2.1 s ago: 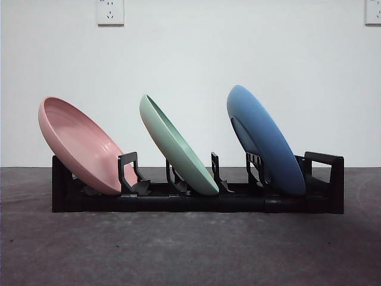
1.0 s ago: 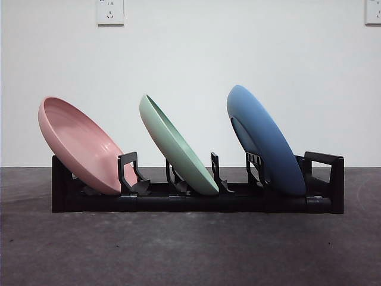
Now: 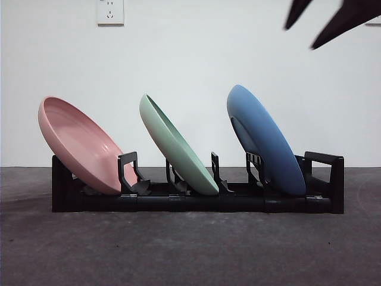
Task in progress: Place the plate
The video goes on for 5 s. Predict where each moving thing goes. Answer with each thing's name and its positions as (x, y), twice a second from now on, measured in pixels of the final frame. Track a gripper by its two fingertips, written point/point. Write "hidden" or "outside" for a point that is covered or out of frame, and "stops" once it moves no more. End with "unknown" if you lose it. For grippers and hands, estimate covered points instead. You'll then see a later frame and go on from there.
blue plate: (266, 141) (266, 141) (260, 128) (254, 45) (239, 99) (215, 186) (202, 232) (194, 241) stops
left gripper: outside outside outside outside outside outside outside outside outside (31, 91)/(70, 83) (44, 102)/(59, 101)
right gripper: (286, 29)/(312, 48) (231, 91)/(254, 96) (228, 86)/(237, 84) outside outside (175, 232)/(180, 222) (157, 269)/(167, 257) (137, 199)/(161, 190) (123, 72)/(157, 76) outside outside

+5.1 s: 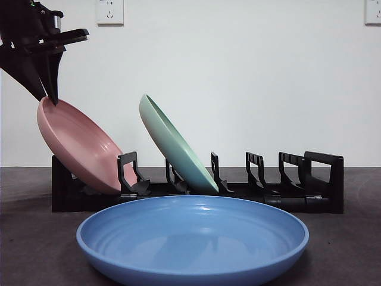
pink plate: (87, 146) (67, 106) (47, 66) (43, 69) (73, 118) (122, 183) (168, 214) (188, 229) stops
left gripper: (48, 105)/(56, 105) (24, 66)/(32, 66) (0, 27)/(5, 26) outside outside (43, 182)/(52, 177) (64, 197)/(73, 194) (76, 206)/(98, 194) (61, 195)/(107, 167) outside outside
right gripper: outside outside outside outside outside outside outside outside outside (185, 30)/(211, 48) (133, 77)/(159, 88)

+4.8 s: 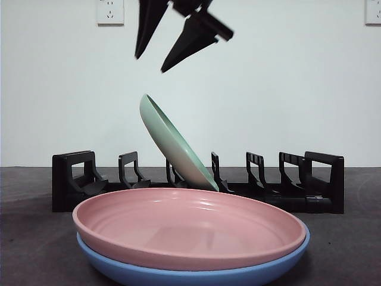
green plate: (177, 146) (177, 146) (177, 143) (153, 53) (167, 38) (281, 20) (278, 24) (162, 130) (190, 218) stops
right gripper: (137, 58)/(163, 72) (129, 100)/(155, 107) (138, 102)/(146, 100) (117, 6)/(123, 4) outside outside outside (113, 119)/(126, 109) (150, 234)/(157, 222) (162, 84)/(185, 84) (298, 74)/(315, 74)

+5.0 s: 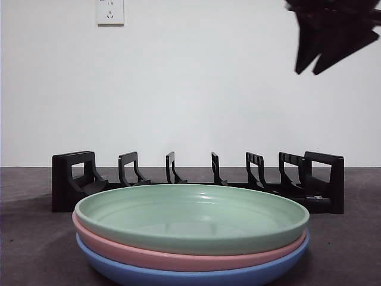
right gripper: (298, 74)/(316, 74) (303, 71)/(306, 73) (302, 71)/(305, 73) (301, 71)/(305, 73) (311, 67)/(315, 69) (374, 47)/(377, 48) outside outside outside outside outside

